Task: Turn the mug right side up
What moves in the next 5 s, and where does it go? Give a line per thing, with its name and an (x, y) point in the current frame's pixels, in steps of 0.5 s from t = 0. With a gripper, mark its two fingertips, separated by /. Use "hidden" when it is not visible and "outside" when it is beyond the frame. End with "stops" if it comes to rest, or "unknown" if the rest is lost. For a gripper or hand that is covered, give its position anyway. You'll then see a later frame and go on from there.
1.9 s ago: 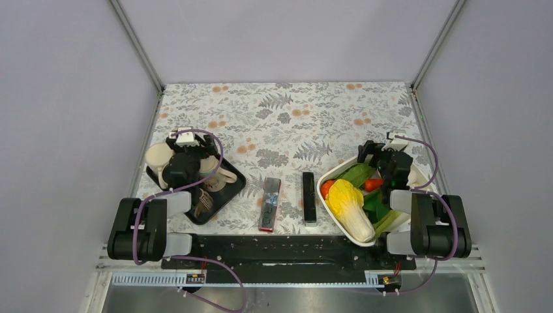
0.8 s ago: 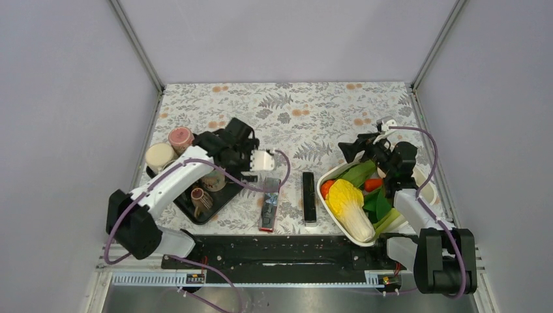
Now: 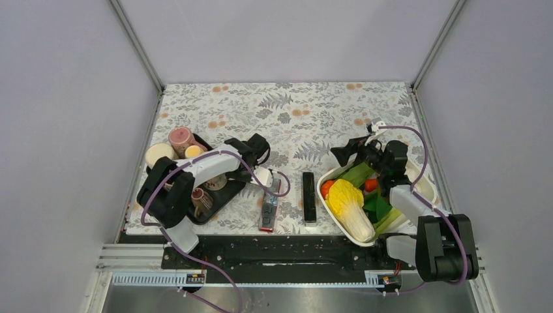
tall floral cream mug: (212, 172) (225, 175) (234, 173) (235, 170) (234, 167) (265, 132) (314, 97) (337, 102) (346, 103) stops
robot's left gripper: (230, 171)/(229, 175) (237, 161)/(236, 165) (239, 151)/(239, 151) (236, 145)/(236, 146) (236, 148)/(236, 148) (211, 110)/(232, 127) (208, 125)/(222, 146) (210, 140)/(218, 163) (213, 148)/(216, 171) (212, 147)/(213, 164) (210, 156)/(210, 162)
robot's right gripper: (331, 148)/(349, 140) (329, 147)/(346, 138) (304, 158)/(317, 144) (256, 190)/(265, 172) (233, 176)/(236, 173) (267, 141)/(268, 140) (309, 98)/(310, 97) (342, 106)/(344, 105) (337, 106)/(347, 101) (335, 96)/(355, 85) (330, 95)/(351, 83)

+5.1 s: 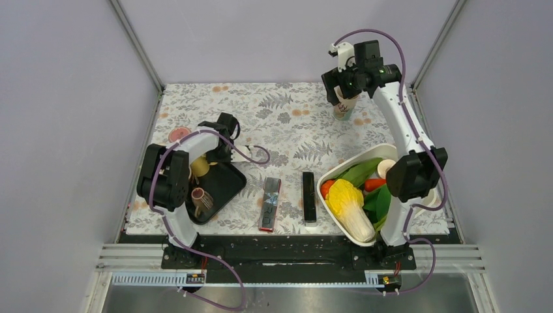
yellow mug: (199, 163) (206, 153) (220, 145) (233, 138) (256, 132) hidden (380, 103) (382, 107) stops
robot's left gripper: (211, 160)/(210, 161) (218, 144)/(219, 147) (229, 133)/(231, 135) (240, 121)/(242, 123) (225, 101)/(246, 118) (204, 113)/(226, 130) (203, 133)/(223, 150) (201, 129)/(221, 146) (205, 140)/(220, 159) (203, 142)/(211, 165) (203, 137)/(203, 151)
robot's right gripper: (328, 100)/(349, 88) (314, 112)/(333, 97) (263, 158)/(274, 144) (240, 144)/(247, 134) (256, 139)/(256, 139) (374, 78)/(376, 78) (374, 106)/(375, 106) (373, 113)/(375, 112) (364, 105)/(385, 101) (378, 84)/(404, 80) (365, 96)/(390, 93)

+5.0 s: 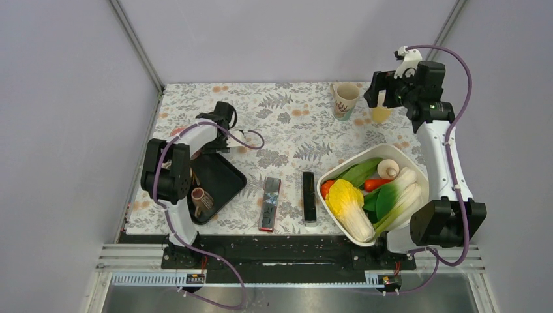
pink patterned mug: (185, 144) (185, 144) (200, 144) (205, 147) (208, 151) (235, 138) (268, 120) (297, 109) (315, 112) stops
robot's left gripper: (202, 136)/(203, 150) (199, 143)/(199, 145) (207, 130)/(207, 134) (210, 129)/(211, 132) (212, 132)/(214, 134) (221, 131)/(223, 133) (212, 121)/(231, 134) (197, 118)/(217, 135) (203, 149)/(215, 168) (201, 157)/(213, 178) (206, 179)/(211, 202)
robot's right gripper: (365, 95)/(389, 92) (361, 93)/(385, 89) (325, 108)/(347, 98) (272, 153)/(285, 142) (236, 151)/(248, 147) (219, 148)/(227, 148) (235, 153)/(237, 152) (299, 98)/(301, 97) (305, 115)/(307, 113) (301, 115)/(313, 109) (302, 109)/(322, 96)

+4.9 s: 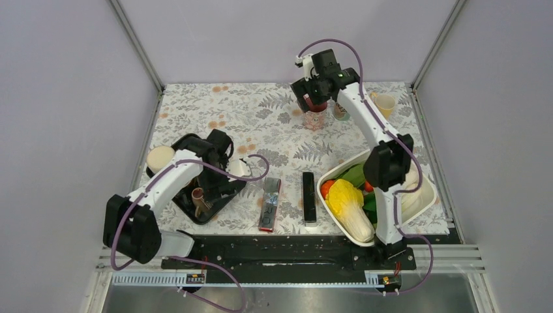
small brown striped mug: (201, 201) (201, 201) (200, 201) (199, 199) (207, 186) (214, 177) (222, 170) (236, 153) (248, 148) (262, 141) (334, 100)
robot's left gripper: (207, 179)/(212, 202) (202, 185)/(205, 207) (204, 191)/(205, 211) (199, 194)/(198, 210) (209, 180)/(209, 197) (216, 166)/(221, 182) (214, 160)/(224, 173) (230, 141)/(239, 155) (241, 139)/(249, 154) (241, 132)/(253, 153) (219, 128)/(237, 147)
robot's right gripper: (302, 108)/(322, 97) (297, 117)/(315, 103) (295, 116)/(312, 103) (293, 117)/(310, 103) (294, 119)/(311, 104) (308, 113)/(328, 102) (294, 135)/(308, 129) (256, 143)/(263, 141) (242, 139)/(244, 139) (245, 140)/(245, 140) (337, 92)/(337, 92)

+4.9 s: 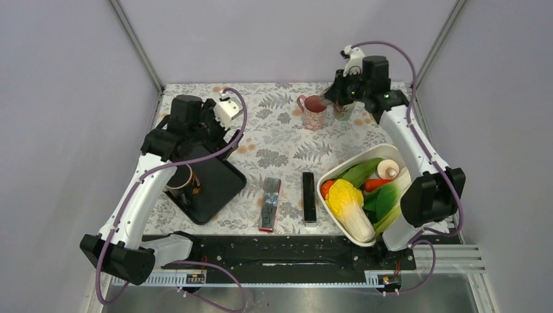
small brown striped mug: (331, 98) (360, 121) (362, 122) (362, 122) (362, 122) hidden hidden hidden hidden hidden hidden
black mug with orange pattern: (181, 179) (181, 179) (181, 179) (181, 179) (182, 179) (185, 178) (196, 173) (204, 168) (206, 165) (200, 165) (207, 157)
robot's left gripper: (220, 126)/(238, 146) (212, 138)/(230, 156) (209, 146)/(226, 164) (200, 149)/(216, 167) (149, 158)/(170, 172) (154, 184)/(168, 194) (184, 184)/(193, 194) (211, 165)/(218, 188) (229, 175)/(216, 198) (217, 179)/(212, 184) (227, 161)/(225, 165)
robot's right gripper: (325, 95)/(326, 95) (353, 121)/(354, 121) (355, 127)/(356, 125) (353, 125)/(370, 112) (342, 124)/(363, 110) (333, 135)/(354, 121) (333, 133)/(353, 120) (331, 135)/(352, 121) (330, 136)/(350, 121) (327, 137)/(345, 122) (322, 136)/(340, 121)

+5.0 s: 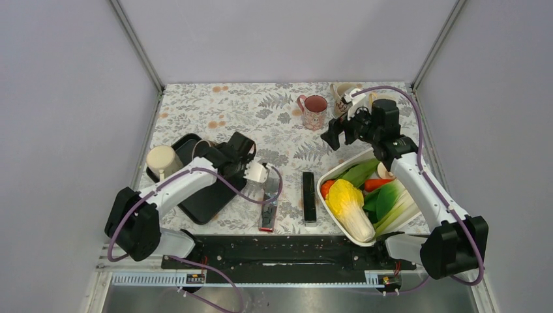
black mug with orange pattern: (208, 156) (220, 163) (233, 161) (251, 154) (296, 143) (330, 141) (336, 135) stops
robot's left gripper: (229, 157)/(228, 161) (225, 150)/(227, 153) (237, 148)/(239, 151) (238, 139)/(241, 142) (201, 122)/(223, 137) (198, 127)/(221, 143) (192, 139)/(213, 155) (149, 139)/(174, 146) (147, 179)/(166, 179) (157, 178)/(166, 177) (168, 174)/(171, 174)
robot's right gripper: (321, 135)/(339, 121) (285, 149)/(298, 137) (252, 155)/(260, 144) (247, 163)/(247, 162) (297, 154)/(299, 152) (328, 151)/(329, 149) (332, 142)/(338, 133) (329, 131)/(343, 112) (320, 139)/(337, 121) (318, 144)/(335, 126) (307, 147)/(324, 129)

